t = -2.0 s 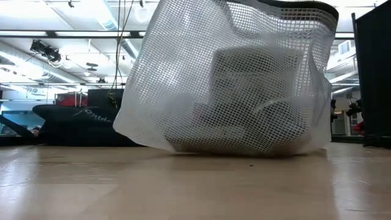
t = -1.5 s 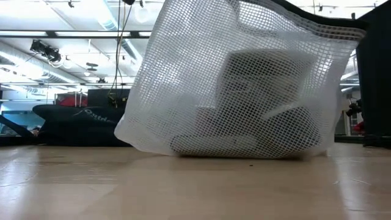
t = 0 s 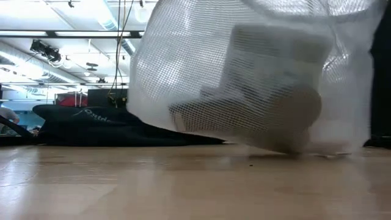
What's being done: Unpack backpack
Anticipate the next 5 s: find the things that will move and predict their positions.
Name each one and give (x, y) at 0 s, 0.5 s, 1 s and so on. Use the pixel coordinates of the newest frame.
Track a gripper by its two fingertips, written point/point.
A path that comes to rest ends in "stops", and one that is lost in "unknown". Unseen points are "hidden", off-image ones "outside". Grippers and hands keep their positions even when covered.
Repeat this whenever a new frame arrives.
white mesh zipper pouch: (255, 66) (199, 64) (203, 62) (205, 60) (200, 60) (192, 60) (190, 55) (189, 57) (188, 60) (187, 63) (177, 63)
robot's right gripper: outside outside outside outside outside/(183, 8) outside outside outside outside (259, 2)/(261, 15) (242, 45)/(239, 63)

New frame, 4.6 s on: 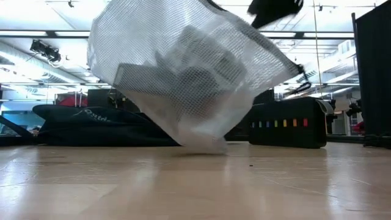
white mesh zipper pouch: (186, 64) (174, 62) (162, 61) (156, 56) (152, 49) (148, 42) (126, 70) (133, 93) (133, 103) stops
robot's left gripper: outside outside outside outside outside outside (124, 14)/(124, 14) (118, 57)/(118, 57) (109, 74)/(111, 78) (125, 59)/(128, 62) (110, 101)/(109, 103)
robot's right gripper: (250, 14)/(252, 28) (246, 37)/(240, 57) (225, 65)/(226, 74) (204, 42)/(204, 42) (194, 34)/(194, 34) (186, 20)/(186, 20) (170, 66)/(170, 66) (178, 75)/(179, 75) (180, 66)/(183, 67) (194, 43)/(195, 46) (197, 44)/(197, 47)

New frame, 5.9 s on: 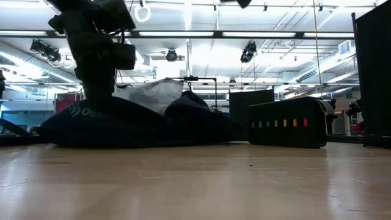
dark navy backpack: (139, 123) (128, 114) (117, 105) (112, 100) (112, 100) (112, 100) (112, 100) (112, 100) (112, 100) (111, 102) (110, 109)
black case with colored marks: (287, 123) (287, 123) (287, 123) (287, 123) (287, 123) (288, 122) (288, 121) (266, 81) (229, 18) (199, 0) hidden
robot's left gripper: (111, 111)/(111, 111) (169, 46)/(169, 46) (209, 5)/outside (201, 1)/outside (142, 3)/outside (138, 26)/(140, 23) (139, 27)/(142, 24) stops
robot's right gripper: outside outside outside outside (269, 70)/(272, 71) (271, 103)/(277, 107) (280, 140)/(284, 139) (273, 102)/(275, 103) outside (173, 63)/(164, 68) (165, 60)/(156, 64)

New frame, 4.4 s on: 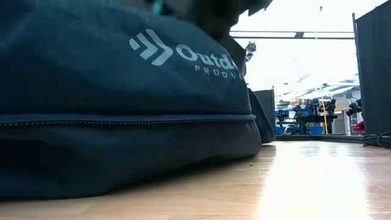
dark navy backpack: (112, 101) (110, 109) (110, 109) (110, 109) (110, 109) (110, 109) (110, 109) (110, 109) (111, 108) (113, 107) (113, 106)
bundled black cable: (380, 141) (380, 141) (380, 141) (380, 141) (382, 141) (376, 134) (330, 99) (208, 9) (156, 21) hidden hidden
robot's left gripper: (140, 25)/(143, 22) (140, 25)/(143, 23) (140, 26)/(143, 23) (139, 26)/(142, 23) (140, 27)/(142, 23) (141, 27)/(143, 24) (141, 26)/(144, 23) (143, 24)/(146, 20) (145, 16)/(147, 13) stops
robot's right gripper: (175, 41)/(167, 48) (165, 68)/(154, 71) (213, 28)/(206, 35) (323, 90)/(321, 91) outside outside (303, 95)/(303, 95) outside outside (114, 51)/(112, 59) (170, 25)/(168, 40)

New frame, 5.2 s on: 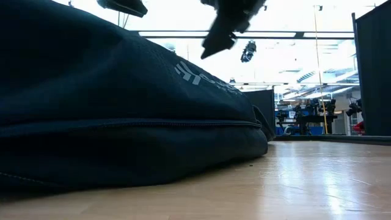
dark navy backpack: (113, 106) (113, 106) (113, 106) (113, 106) (113, 105) (111, 101) (110, 99) (110, 99) (110, 99) (116, 100) (131, 103)
robot's left gripper: (144, 16)/(147, 12) (144, 17)/(146, 14) (144, 17)/(146, 13) (144, 17)/(146, 13) (145, 17)/(147, 12) (146, 31)/(150, 30) (169, 47)/(170, 44) (189, 65)/(189, 68) (188, 94)/(185, 97) (189, 79)/(189, 79) (188, 40)/(188, 40)
robot's right gripper: (203, 46)/(201, 57) (252, 106)/(255, 113) (259, 121)/(268, 124) (254, 141)/(264, 145) (235, 120)/(235, 120) (218, 78)/(218, 78) (211, 63)/(211, 63) (208, 60)/(208, 60) (208, 60)/(208, 60) (213, 60)/(213, 60) (217, 23)/(217, 23)

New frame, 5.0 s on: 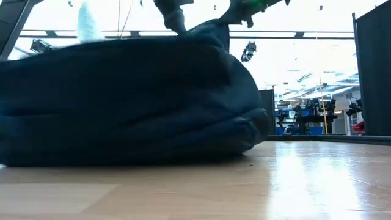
white mesh zipper pouch: (113, 86) (124, 86) (125, 86) (125, 85) (125, 83) (123, 82) (122, 82) hidden hidden hidden (86, 101)
dark navy backpack: (131, 103) (147, 103) (146, 99) (144, 97) (142, 97) (137, 97) (134, 100) (131, 104) (129, 106) stops
robot's left gripper: (188, 40)/(188, 40) (180, 17)/(180, 17) outside outside outside outside outside (152, 18)/(152, 18) (110, 109)/(110, 109) (115, 108)/(115, 108) (123, 99)/(123, 99)
robot's right gripper: (217, 23)/(217, 23) (206, 3)/(206, 3) outside outside (292, 86)/(291, 88) outside outside (261, 23)/(259, 33) (271, 88)/(272, 90) (250, 103)/(254, 104) (250, 129)/(251, 130)

